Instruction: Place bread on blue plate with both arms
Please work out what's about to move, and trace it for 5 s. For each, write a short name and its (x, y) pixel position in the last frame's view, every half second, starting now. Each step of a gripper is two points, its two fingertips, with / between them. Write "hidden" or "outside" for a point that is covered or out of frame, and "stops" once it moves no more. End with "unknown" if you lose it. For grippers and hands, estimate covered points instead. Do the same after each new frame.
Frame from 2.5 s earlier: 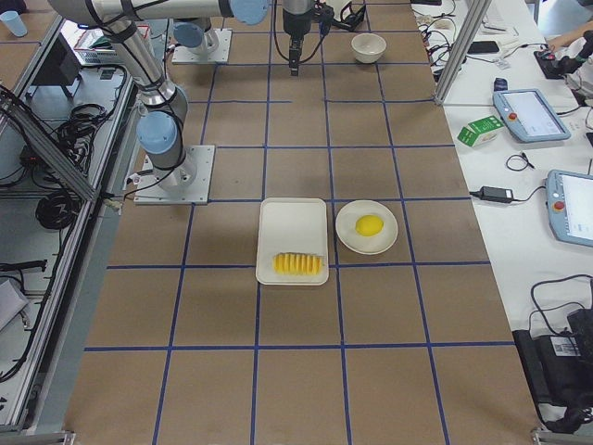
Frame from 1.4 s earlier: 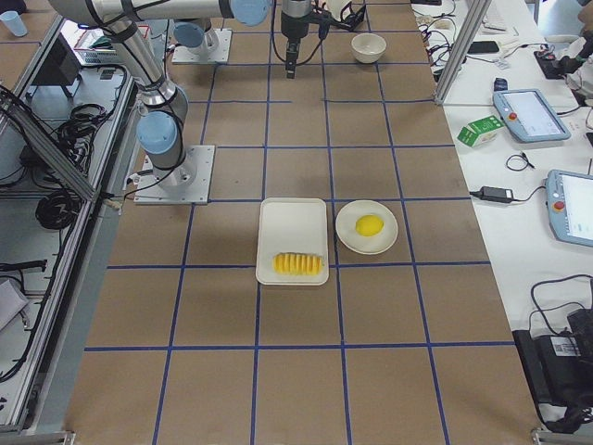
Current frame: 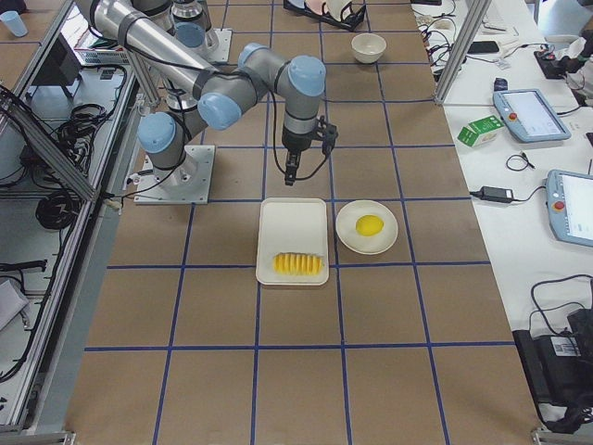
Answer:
yellow ridged bread: (297, 264) (297, 264) (297, 264) (297, 264) (296, 265) (296, 256) (300, 216) (303, 183) (305, 156) (308, 129) (307, 123)
left gripper (near arm): (289, 184)/(290, 175) (292, 221)/(293, 210) (296, 257)/(297, 246) (297, 275)/(298, 264) (296, 274)/(297, 262) (295, 263)/(296, 252) (299, 222)/(300, 212) (301, 187)/(302, 179) (304, 159)/(305, 151) (306, 131)/(307, 124) (305, 126)/(306, 119)

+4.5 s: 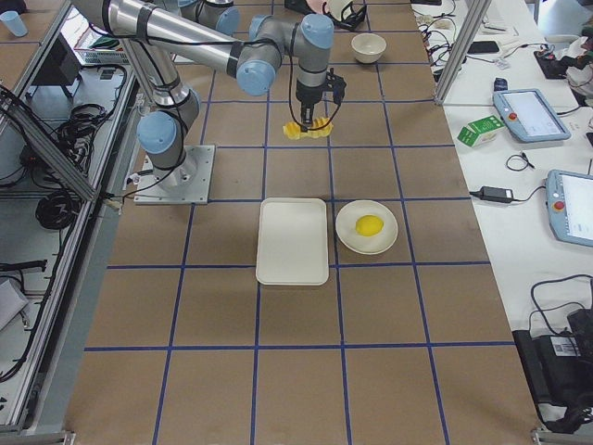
yellow ridged bread: (308, 129) (307, 124) (306, 118) (305, 114) (304, 115) (303, 115) (303, 113) (303, 111) (308, 108) (317, 103) (325, 92)
blue plate: hidden hidden hidden hidden hidden (330, 17) (328, 41) (326, 67) (324, 87) (324, 95) (324, 97)
left gripper (near arm): (306, 132)/(307, 124) (305, 126)/(306, 119) (304, 121)/(305, 114) (303, 117)/(304, 109) (302, 117)/(303, 110) (301, 118)/(302, 110) (301, 116)/(302, 108) (300, 113)/(301, 106) (305, 111)/(305, 104) (314, 106)/(314, 99) (321, 95)/(321, 88)

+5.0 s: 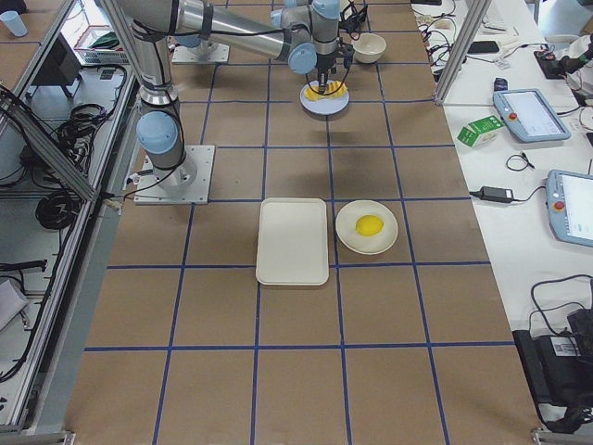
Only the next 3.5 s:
left gripper (near arm): (322, 94)/(322, 87) (322, 93)/(322, 86) (322, 92)/(322, 85) (325, 91)/(325, 84) (328, 90)/(328, 83) (332, 89)/(332, 82) (326, 87)/(326, 80) (314, 83)/(314, 76)

